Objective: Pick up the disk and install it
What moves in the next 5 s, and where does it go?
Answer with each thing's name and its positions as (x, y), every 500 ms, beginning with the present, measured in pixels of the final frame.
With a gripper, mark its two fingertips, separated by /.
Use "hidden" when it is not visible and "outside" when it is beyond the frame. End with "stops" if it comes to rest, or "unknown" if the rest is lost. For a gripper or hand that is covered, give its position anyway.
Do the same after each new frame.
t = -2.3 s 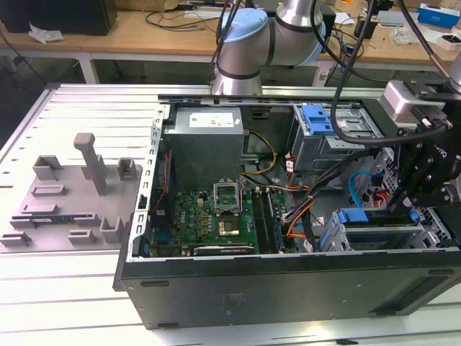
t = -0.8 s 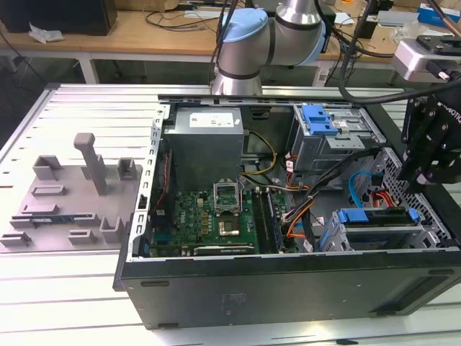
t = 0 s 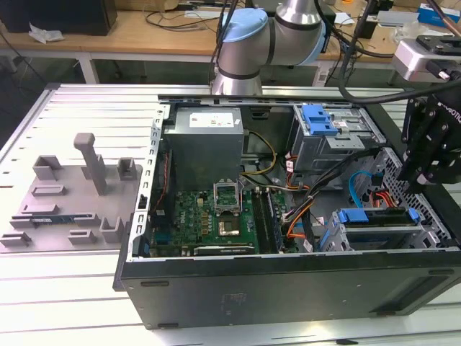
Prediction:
gripper: (406, 180)/(414, 191) (405, 177)/(412, 188) (402, 171)/(409, 181) (391, 171)/(399, 179) (383, 169)/(391, 177) (380, 169)/(388, 176) (378, 172)/(385, 179) (378, 173)/(386, 180) (377, 175)/(384, 182) stops

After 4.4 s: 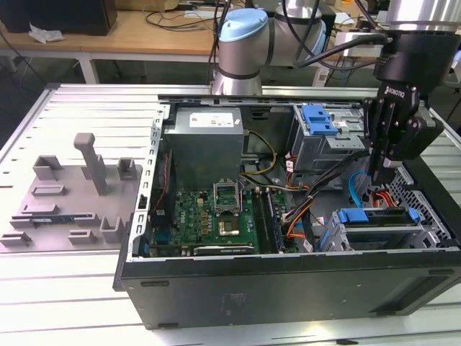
gripper: (376, 175)/(383, 182) (376, 176)/(383, 183) (377, 179)/(380, 181) (377, 179)/(380, 181) (379, 182)/(381, 184) (380, 186)/(383, 188) (381, 187)/(383, 190) (383, 190)/(385, 193) (386, 195)/(388, 198) stops

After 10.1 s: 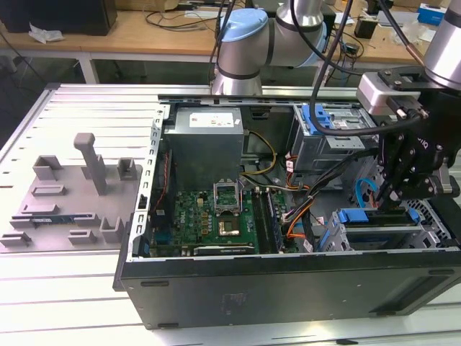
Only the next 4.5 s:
gripper: (386, 202)/(388, 206) (386, 203)/(388, 207) (386, 204)/(388, 208) (385, 205)/(387, 209) (384, 207)/(386, 210) (383, 208)/(385, 212) (384, 203)/(388, 211) (387, 198)/(391, 205) (388, 193)/(392, 200) (390, 196)/(390, 196)

